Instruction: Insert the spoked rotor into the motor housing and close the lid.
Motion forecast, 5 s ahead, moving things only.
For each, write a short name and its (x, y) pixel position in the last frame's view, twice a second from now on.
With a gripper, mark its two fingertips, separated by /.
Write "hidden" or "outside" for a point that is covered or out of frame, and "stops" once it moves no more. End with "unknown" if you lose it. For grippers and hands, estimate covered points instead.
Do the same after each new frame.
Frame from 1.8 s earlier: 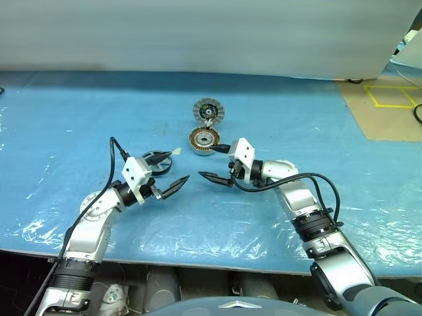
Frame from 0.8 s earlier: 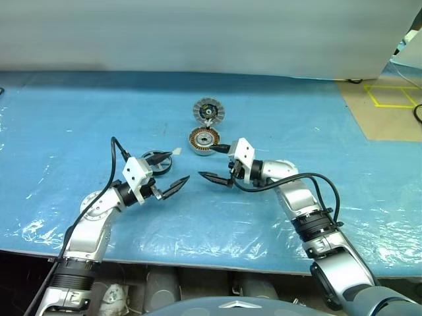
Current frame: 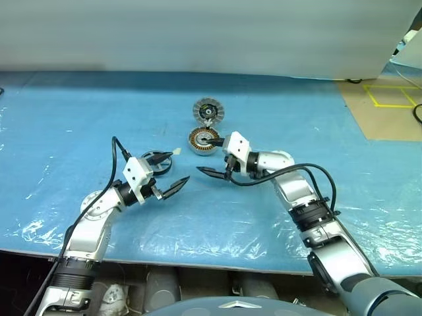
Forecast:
motor housing with copper coils: (204, 141) (205, 141) (209, 139) (205, 165) (202, 171) stops
round finned motor lid: (208, 112) (210, 112) (220, 113) (213, 137) (208, 140) stops
left gripper: (173, 153)/(191, 176) (174, 153)/(191, 176) (175, 153)/(192, 176) (173, 158)/(190, 182) (171, 162)/(189, 186) (173, 165)/(190, 189) (184, 165)/(199, 191) stops
right gripper: (205, 141)/(196, 167) (204, 140)/(196, 165) (210, 139)/(203, 151) (207, 173)/(201, 182) (201, 178)/(198, 189) (205, 169)/(203, 182) (232, 158)/(228, 170) (244, 163)/(237, 172) (246, 165)/(240, 175) (248, 167)/(242, 176) (248, 168)/(243, 174)

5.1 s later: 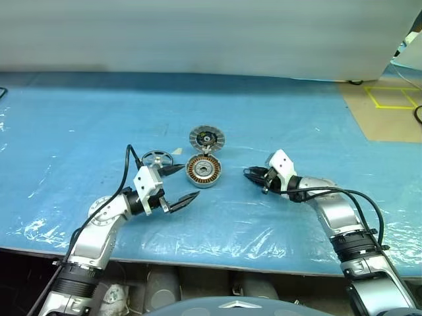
small black ring: (247, 171) (227, 165) (218, 166) (209, 167) (202, 168) (202, 169) (202, 169) hidden (204, 169) hidden hidden
left gripper: (185, 165)/(200, 191) (183, 162)/(197, 188) (183, 162)/(197, 189) (183, 163)/(198, 189) (183, 163)/(198, 189) (183, 163)/(198, 189) (183, 163)/(198, 189) (184, 162)/(199, 188) (184, 162)/(199, 188) (182, 161)/(197, 187) (163, 145)/(179, 164)
right gripper: (248, 169)/(243, 174) (228, 161)/(224, 169) (219, 162)/(216, 170) (210, 163)/(208, 170) (202, 164)/(201, 171) (203, 163)/(200, 172) (204, 158)/(198, 174) (197, 163)/(194, 170) (197, 166)/(196, 170) stops

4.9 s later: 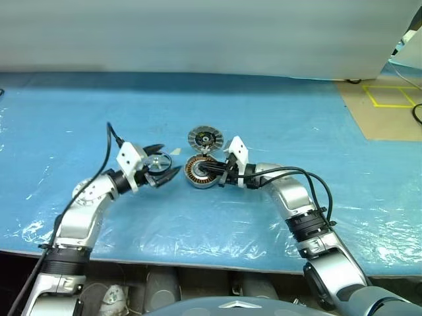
spoked rotor: (156, 163) (156, 163) (156, 163) (156, 163) (156, 163) (156, 163) (155, 163) (155, 164) (155, 167) (154, 171) (153, 173)
left gripper: (165, 145)/(182, 166) (157, 144)/(168, 157) (155, 144)/(163, 153) (155, 144)/(164, 153) (162, 139)/(169, 147) (154, 147)/(163, 155) (156, 156)/(162, 162) (157, 159)/(162, 165) (156, 161)/(161, 166) (156, 164)/(162, 171) (156, 165)/(163, 174)
right gripper: (198, 163)/(198, 167) (199, 165)/(199, 167) (195, 166)/(194, 169) (192, 168)/(192, 170) (195, 167)/(194, 171) (196, 167)/(196, 171) (196, 167)/(196, 171) (200, 165)/(200, 169) (203, 161)/(202, 164) (204, 157)/(203, 161) (205, 157)/(203, 162)

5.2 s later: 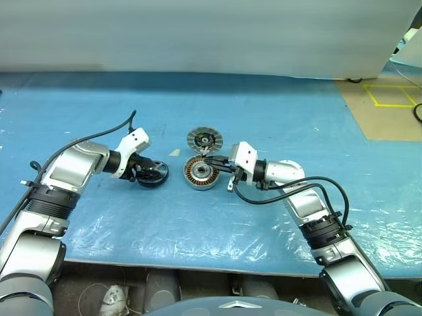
left gripper: (156, 165)/(163, 175) (154, 159)/(160, 168) (147, 151)/(154, 165) (147, 148)/(152, 169) (153, 150)/(156, 172) (155, 154)/(156, 176) (156, 157)/(155, 179) (156, 158)/(157, 178) (157, 158)/(159, 176) (156, 156)/(160, 174) (156, 153)/(160, 174)
right gripper: (204, 157)/(203, 162) (203, 157)/(202, 161) (203, 158)/(202, 162) (203, 159)/(201, 163) (202, 161)/(200, 165) (202, 162)/(200, 166) (202, 163)/(200, 167) (202, 163)/(200, 167) stops

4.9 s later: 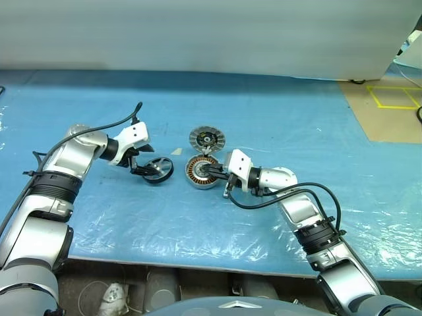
left gripper: (155, 151)/(160, 172) (158, 157)/(161, 178) (160, 157)/(162, 175) (162, 156)/(164, 172) (161, 148)/(165, 164) (157, 149)/(160, 166) (157, 154)/(158, 172) (156, 157)/(157, 175) (155, 157)/(154, 177) (156, 157)/(152, 176) (157, 156)/(151, 174)

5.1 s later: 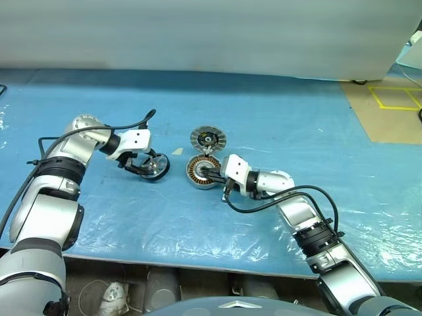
round finned motor lid: (208, 139) (209, 139) (210, 139) (211, 139) (211, 139) (211, 139) (208, 138) (197, 137) (210, 138) stops
spoked rotor: (154, 167) (166, 163) (180, 159) (194, 156) (201, 156) (203, 163) (202, 164) (201, 165) (208, 169) stops
left gripper: (158, 156)/(150, 173) (168, 154)/(163, 169) (180, 151)/(178, 164) (192, 149)/(192, 160) (200, 150)/(200, 159) (201, 156)/(201, 166) (200, 157)/(200, 167) (200, 155)/(200, 165) (206, 143)/(207, 154) (214, 157)/(214, 159) (214, 161)/(213, 164)
right gripper: (202, 170)/(202, 174) (209, 167)/(209, 170) (219, 162)/(219, 165) (228, 167)/(226, 170) (234, 177)/(233, 180) (235, 175)/(233, 178) (235, 174)/(233, 177) (234, 172)/(233, 175) (233, 171)/(231, 174) stops

